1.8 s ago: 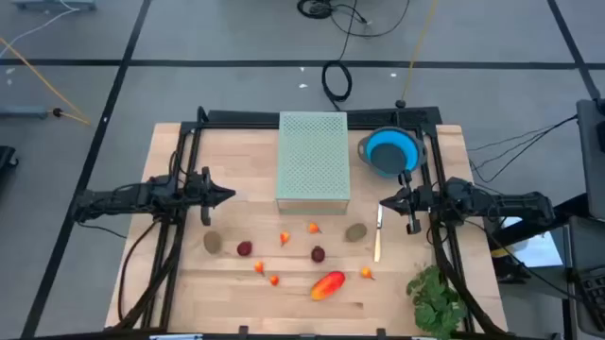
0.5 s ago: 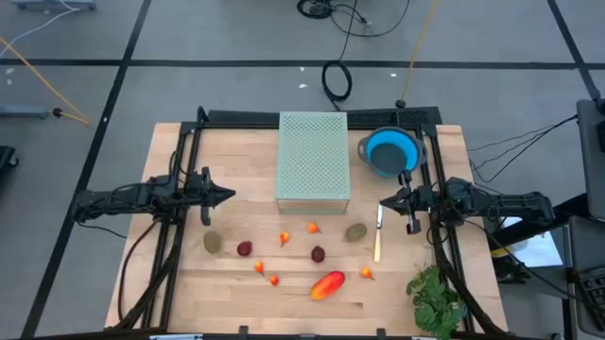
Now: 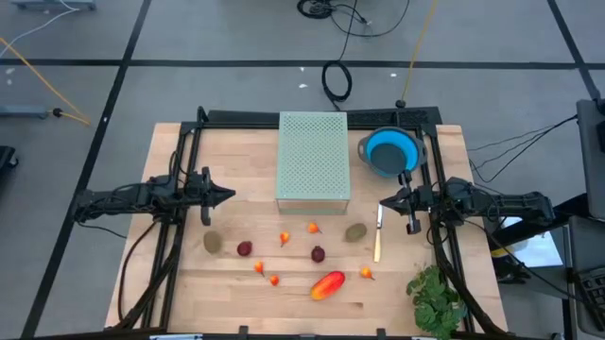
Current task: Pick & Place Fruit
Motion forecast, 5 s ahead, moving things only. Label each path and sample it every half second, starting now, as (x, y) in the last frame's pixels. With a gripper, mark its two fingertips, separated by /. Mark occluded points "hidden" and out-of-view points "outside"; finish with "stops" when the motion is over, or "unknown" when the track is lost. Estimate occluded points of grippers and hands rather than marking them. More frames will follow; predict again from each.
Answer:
robot's right gripper: (376, 207)/(376, 206) (376, 206)/(376, 206) (376, 206)/(376, 206) (378, 197)/(378, 197) (380, 194)/(380, 194) (380, 193)/(380, 193) (390, 163)/(390, 163) (399, 136)/(399, 136) (402, 131)/(402, 131) (400, 140)/(400, 140) (404, 142)/(405, 142)

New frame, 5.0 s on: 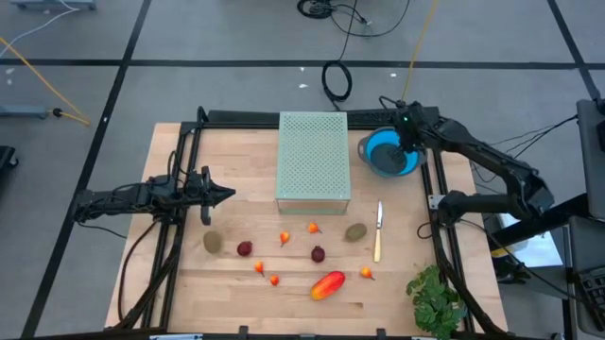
blue and gray colander: (390, 152) (390, 152) (390, 152) (390, 152) (390, 152) (389, 152) (388, 152) (386, 143) (385, 121) (385, 101) (387, 84)
robot's right gripper: (404, 142)/(405, 142) (403, 141)/(412, 135) (399, 140)/(411, 133) (397, 140)/(409, 133) (397, 140)/(407, 134) (399, 141)/(406, 137) (402, 140)/(404, 140) (402, 137)/(403, 137) (402, 117)/(402, 117) (412, 95)/(412, 95) (419, 82)/(419, 82)

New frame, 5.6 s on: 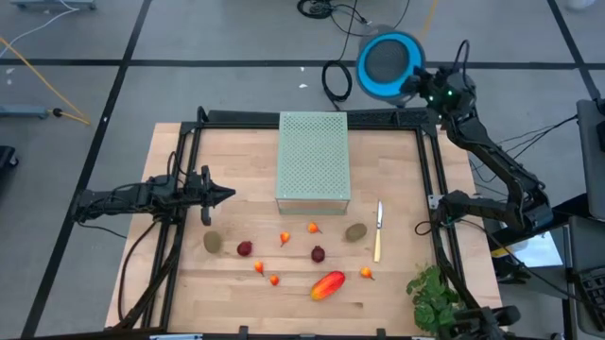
blue and gray colander: (389, 64) (381, 74) (373, 84) (371, 98) (373, 109) (373, 110) (373, 110) (372, 110) (372, 110) (371, 111) (364, 112)
robot's right gripper: (414, 67)/(415, 67) (401, 62)/(401, 62) (388, 75)/(388, 75) (381, 92)/(381, 92) (380, 103)/(380, 103) (380, 103)/(380, 103) (380, 103)/(380, 103) (380, 104)/(380, 104) (380, 103)/(380, 104) (380, 103)/(380, 103) (372, 106)/(371, 106)

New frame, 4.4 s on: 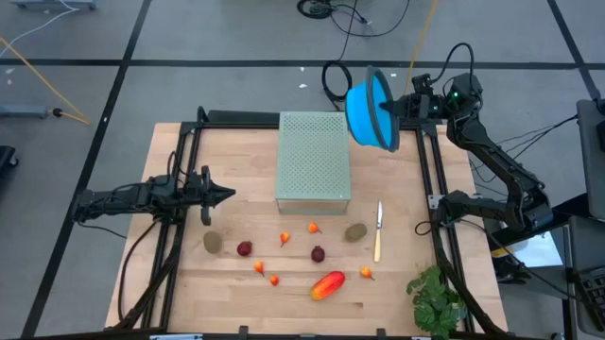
blue and gray colander: (372, 110) (365, 112) (351, 113) (337, 114) (327, 116) (320, 117) (320, 121) (320, 124) (317, 128) (316, 130) (314, 132)
robot's right gripper: (380, 103)/(380, 104) (375, 104)/(375, 104) (360, 106)/(360, 106) (351, 112)/(351, 112) (345, 109)/(345, 109) (343, 108)/(343, 108) (341, 113)/(342, 113) (342, 117)/(342, 117) (337, 120)/(337, 120) (337, 123)/(337, 123) (335, 125)/(335, 125)

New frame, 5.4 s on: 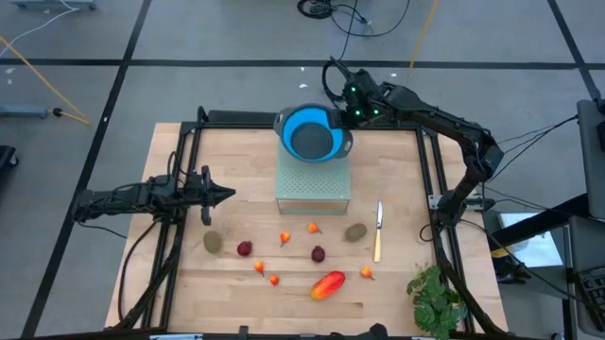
robot's right gripper: (334, 126)/(334, 126) (333, 121)/(333, 121) (334, 120)/(334, 120) (334, 121)/(335, 121) (333, 121)/(335, 121) (331, 121)/(336, 120) (332, 119)/(339, 118) (329, 114)/(336, 113) (328, 111)/(334, 110) (330, 110)/(337, 109) (329, 104)/(336, 102)

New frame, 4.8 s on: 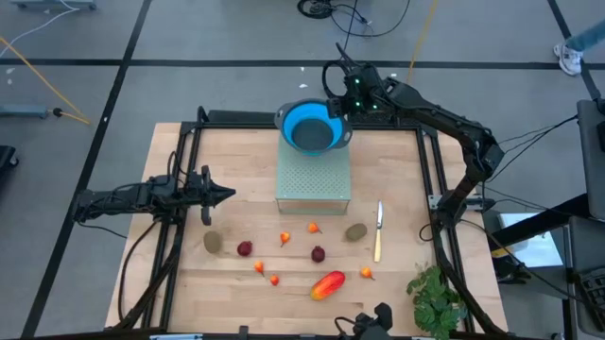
robot's right gripper: (331, 108)/(338, 107) (325, 100)/(331, 99) (326, 109)/(328, 108) (320, 131)/(320, 131) (315, 163)/(315, 163) (335, 203)/(335, 203) (359, 228)/(359, 228) (358, 235)/(357, 235) (350, 256)/(350, 256) (344, 276)/(344, 276) (327, 281)/(327, 281)

